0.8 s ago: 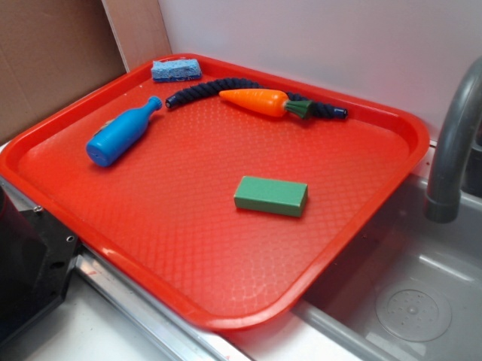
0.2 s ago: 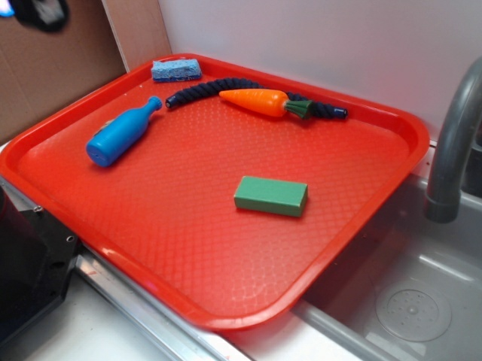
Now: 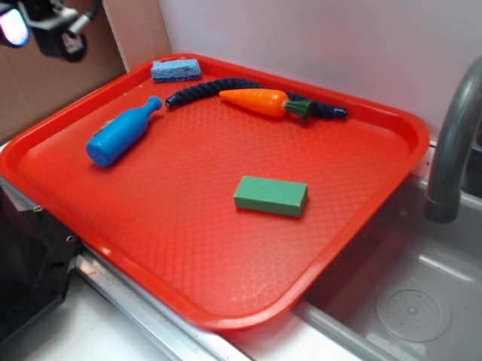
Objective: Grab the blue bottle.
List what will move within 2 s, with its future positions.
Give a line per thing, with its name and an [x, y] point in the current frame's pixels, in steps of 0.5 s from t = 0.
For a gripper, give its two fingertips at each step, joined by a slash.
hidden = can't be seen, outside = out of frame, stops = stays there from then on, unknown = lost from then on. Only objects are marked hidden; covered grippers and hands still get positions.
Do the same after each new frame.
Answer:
blue plastic bottle: [122, 134] [122, 134] [121, 132] [122, 132] [123, 109]
robot's right gripper: [28, 30]/[75, 39] [86, 84]/[127, 92] [101, 131]/[140, 141] [103, 136]/[140, 149] [115, 124]/[147, 134]

